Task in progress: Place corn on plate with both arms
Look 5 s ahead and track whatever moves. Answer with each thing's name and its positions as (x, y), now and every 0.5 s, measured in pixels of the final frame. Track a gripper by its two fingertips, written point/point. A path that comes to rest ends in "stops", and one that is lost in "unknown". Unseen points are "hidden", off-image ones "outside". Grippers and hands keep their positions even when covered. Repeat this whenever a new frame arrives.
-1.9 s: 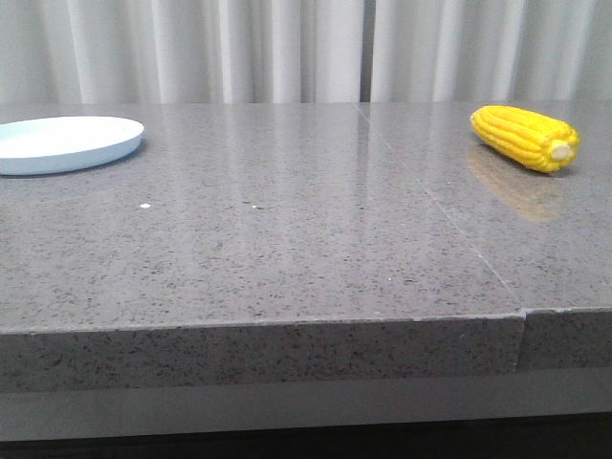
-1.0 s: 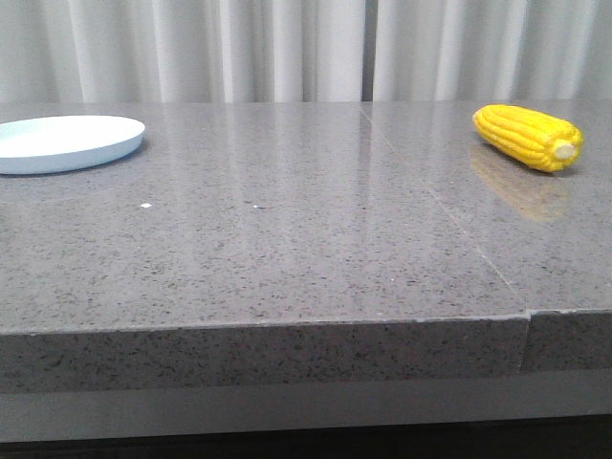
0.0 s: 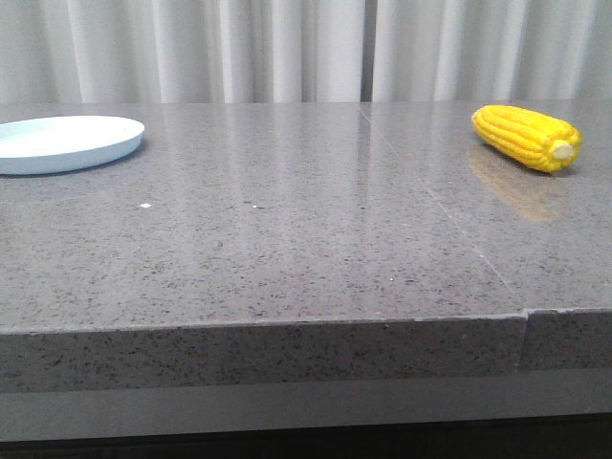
light blue plate: (53, 144) (53, 144) (53, 144) (53, 144) (53, 144) (53, 144) (53, 144) (51, 137) (53, 122) (132, 91) (264, 93)
robot's left gripper: outside outside outside outside outside outside outside outside outside (41, 65)/(42, 64) (180, 62)/(181, 62)

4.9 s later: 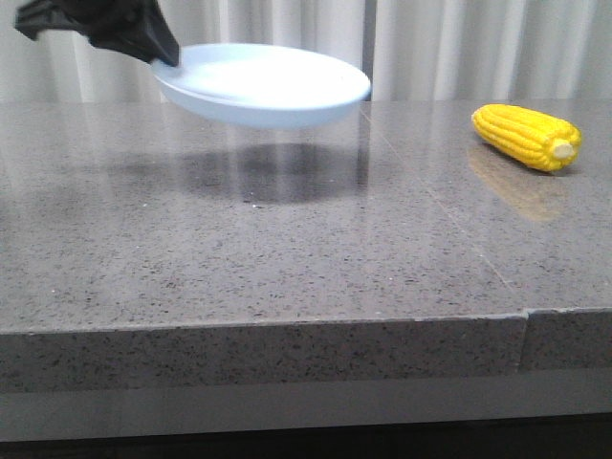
light blue plate: (261, 85) (278, 134) (287, 159) stops
yellow corn cob: (526, 138) (526, 138) (526, 138) (526, 138) (526, 138) (526, 138) (526, 138) (526, 138) (528, 138) (529, 134) (525, 110)
robot's left gripper: (164, 48)/(165, 47) (197, 93)/(198, 93) (193, 134)/(211, 129) outside outside outside outside stops
robot's right gripper: outside outside outside outside outside outside outside outside (512, 78)/(579, 77) (485, 142)/(542, 139) (499, 120)/(536, 118)

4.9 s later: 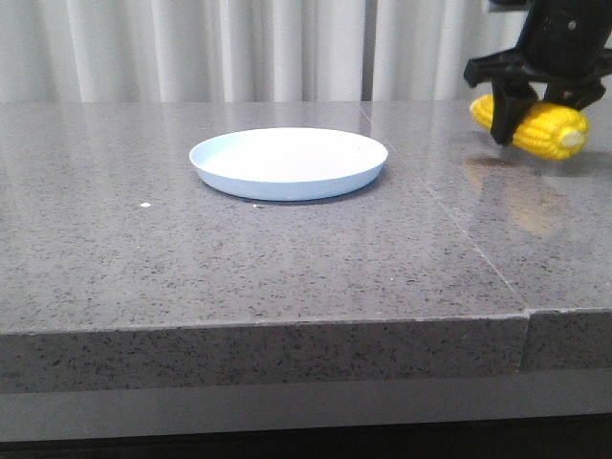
yellow corn cob: (530, 126) (488, 1) (332, 38) (319, 92) (307, 144) stops
robot's right gripper: (498, 131)/(535, 129) outside (299, 41)/(343, 43) (274, 142)/(316, 140) (278, 64)/(338, 66) outside outside outside outside outside outside

